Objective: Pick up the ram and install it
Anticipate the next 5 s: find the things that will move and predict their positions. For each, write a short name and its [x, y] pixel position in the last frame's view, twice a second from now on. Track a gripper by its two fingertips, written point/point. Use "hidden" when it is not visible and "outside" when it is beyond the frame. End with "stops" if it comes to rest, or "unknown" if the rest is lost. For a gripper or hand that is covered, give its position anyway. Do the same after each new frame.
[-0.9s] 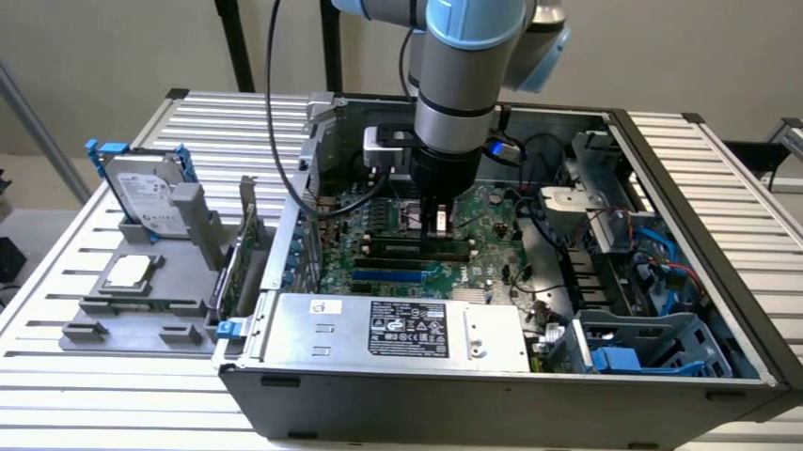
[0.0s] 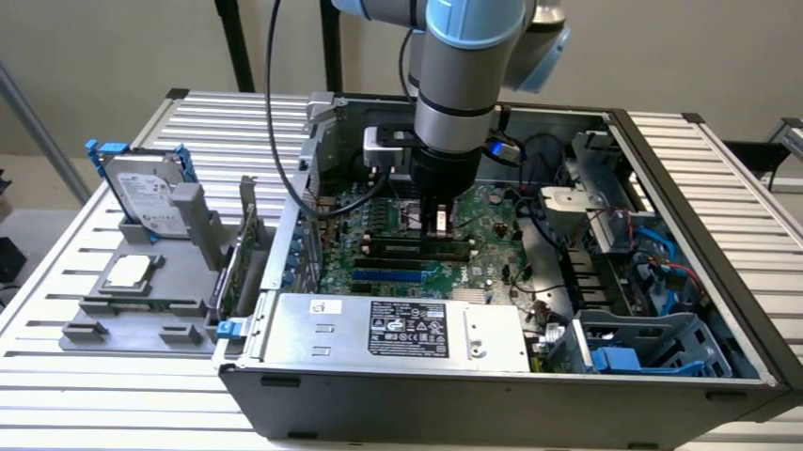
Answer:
gripper: [425, 243]/[426, 250] [425, 243]/[426, 250] [425, 243]/[426, 249] [425, 241]/[426, 247] [426, 235]/[427, 241] [427, 228]/[428, 234] stops

